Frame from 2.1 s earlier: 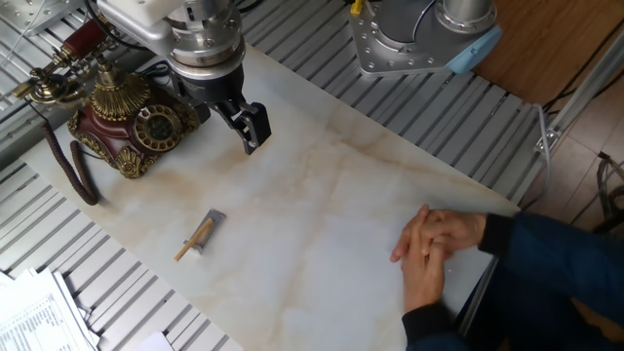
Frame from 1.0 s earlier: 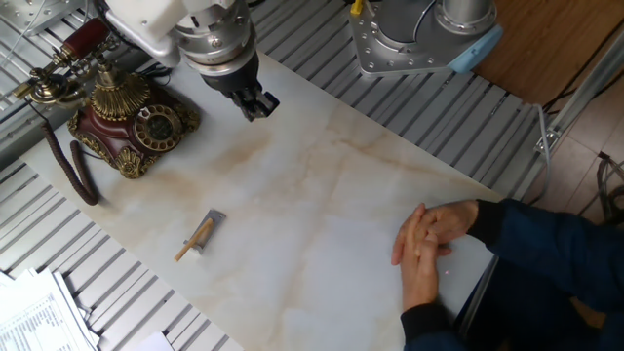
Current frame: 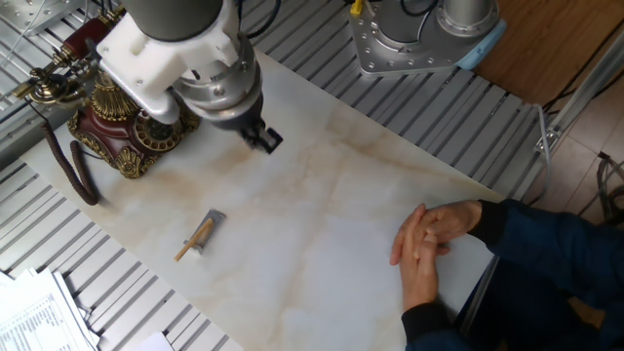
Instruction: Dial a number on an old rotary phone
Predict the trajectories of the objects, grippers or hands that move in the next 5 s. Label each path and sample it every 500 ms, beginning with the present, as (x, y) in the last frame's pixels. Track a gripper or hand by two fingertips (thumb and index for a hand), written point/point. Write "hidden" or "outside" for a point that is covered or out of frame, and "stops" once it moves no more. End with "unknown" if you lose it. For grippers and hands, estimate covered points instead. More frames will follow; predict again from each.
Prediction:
gripper: (256, 139)/(255, 139) (246, 183)/(245, 182) (247, 186)/(246, 185) (244, 160)/(243, 159) (205, 179)/(204, 178) (197, 209)/(196, 209) (195, 198)/(193, 197) (177, 202)/(176, 201) (168, 213)/(167, 212) (173, 232)/(154, 221) (179, 247)/(154, 235)

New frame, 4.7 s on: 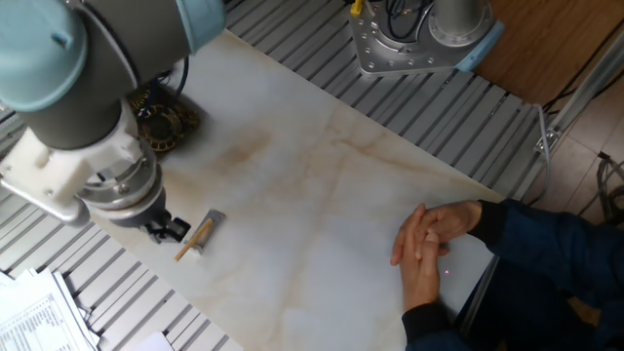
gripper: (174, 240)/(149, 227) (186, 243)/(162, 232) (196, 243)/(172, 232) (199, 257)/(176, 247) (196, 261)/(173, 252) (192, 255)/(170, 246) (191, 250)/(169, 240) (193, 252)/(170, 240) (194, 260)/(172, 248) stops

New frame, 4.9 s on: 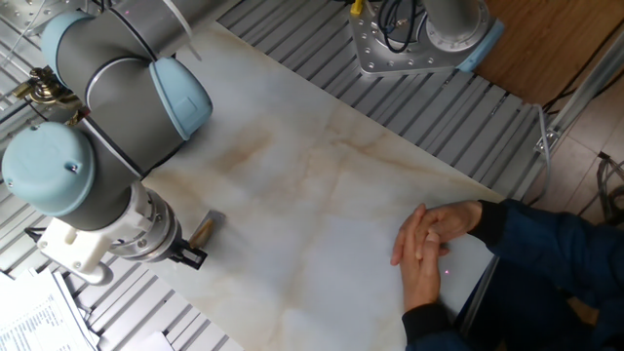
wooden stick: (194, 239) (194, 239) (194, 239) (193, 238) (191, 238) (169, 248) (149, 267) (148, 277) (163, 284) (151, 281) (144, 258)
gripper: (194, 261)/(175, 250) (195, 261)/(177, 251) (192, 261)/(182, 254) (188, 259)/(187, 258) (187, 257)/(186, 257) (162, 267)/(161, 267) (141, 278)/(140, 277) (147, 278)/(146, 278) (166, 286)/(165, 286) (161, 289)/(159, 289) (148, 273)/(146, 273)

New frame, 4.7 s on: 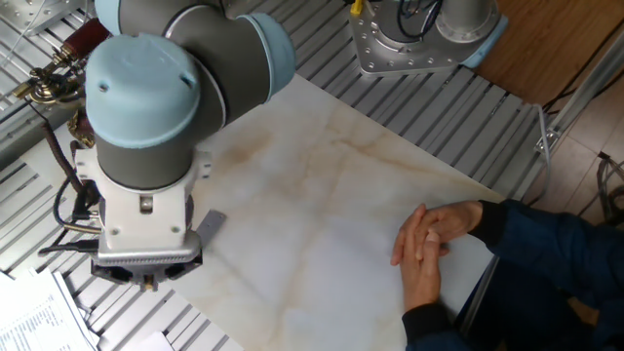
wooden stick: (149, 281) (141, 243) (133, 206) (129, 203) (125, 199) (128, 174) (135, 149) (141, 141) (143, 141) (142, 142) (148, 138)
hand on the left: (433, 233)/(422, 205) (433, 233)/(422, 205) (433, 233)/(422, 205) (433, 233)/(422, 205) (433, 233)/(422, 205) (433, 233)/(422, 205) (433, 233)/(422, 205) (433, 233)/(422, 205) (428, 228)/(411, 205) (376, 233)/(350, 222) (267, 237)/(235, 231)
hand on the right: (423, 216)/(393, 263) (423, 216)/(393, 263) (423, 216)/(393, 263) (423, 216)/(393, 263) (423, 216)/(393, 263) (423, 216)/(393, 263) (423, 216)/(393, 263) (423, 216)/(393, 263) (417, 219)/(387, 255) (383, 211)/(359, 218) (310, 176)/(297, 158)
gripper: (153, 285)/(152, 285) (145, 263)/(143, 263) (138, 222)/(136, 223) (134, 213)/(132, 213) (124, 217)/(122, 218) (129, 195)/(127, 195) (140, 167)/(139, 167) (147, 154)/(146, 155) (144, 148)/(142, 148) (142, 146)/(141, 146) (150, 142)/(149, 142)

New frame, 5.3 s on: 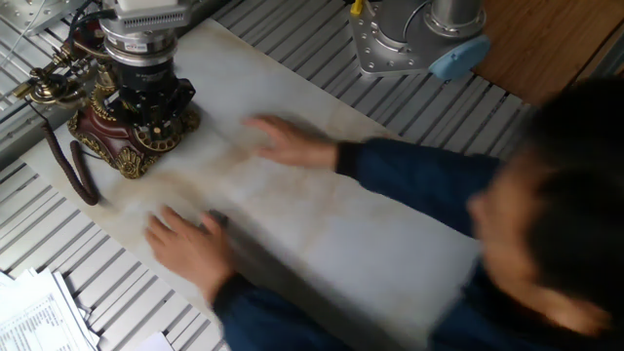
wooden stick: (157, 133) (160, 132) (163, 132) (164, 131) (165, 130) (164, 130) (164, 130) (165, 129) stops
hand on the left: (206, 215)/(164, 209) (185, 198)/(147, 183) (164, 181)/(130, 158) (156, 174)/(124, 148) stops
hand on the right: (256, 151)/(244, 121) (235, 148)/(222, 116) (213, 145)/(200, 111) (205, 143)/(191, 109) stops
gripper: (159, 137)/(157, 137) (161, 137)/(160, 137) (165, 138)/(164, 139) (164, 138)/(163, 138) (165, 134)/(164, 135) (167, 136)/(166, 137) (165, 134)/(164, 135) (165, 131)/(164, 131) (166, 128)/(165, 129) (169, 128)/(168, 128) (172, 128)/(170, 128)

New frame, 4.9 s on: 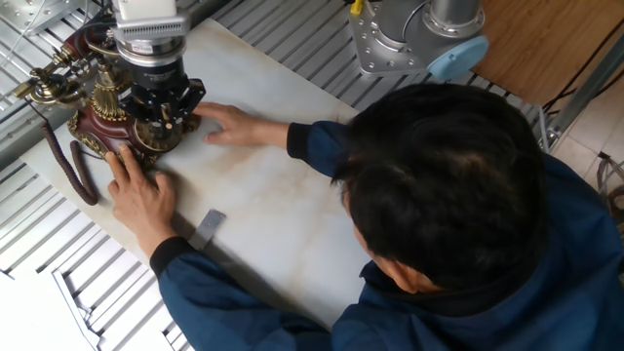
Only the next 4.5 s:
wooden stick: (169, 127) (171, 127) (171, 127) (171, 127) (173, 128) (175, 131) (178, 135) (179, 138) stops
hand on the right: (206, 139)/(194, 110) (206, 138)/(195, 111) (206, 138)/(196, 111) (207, 137)/(197, 111) (207, 137)/(198, 113) (209, 137)/(201, 115) (210, 137)/(204, 115) stops
gripper: (171, 128)/(170, 128) (174, 128)/(173, 128) (175, 127)/(174, 127) (175, 126)/(174, 126) (181, 127)/(180, 127) (185, 132)/(184, 132) (187, 137)/(186, 137) (185, 141)/(184, 141) (181, 148)/(180, 148) (184, 152)/(182, 152)

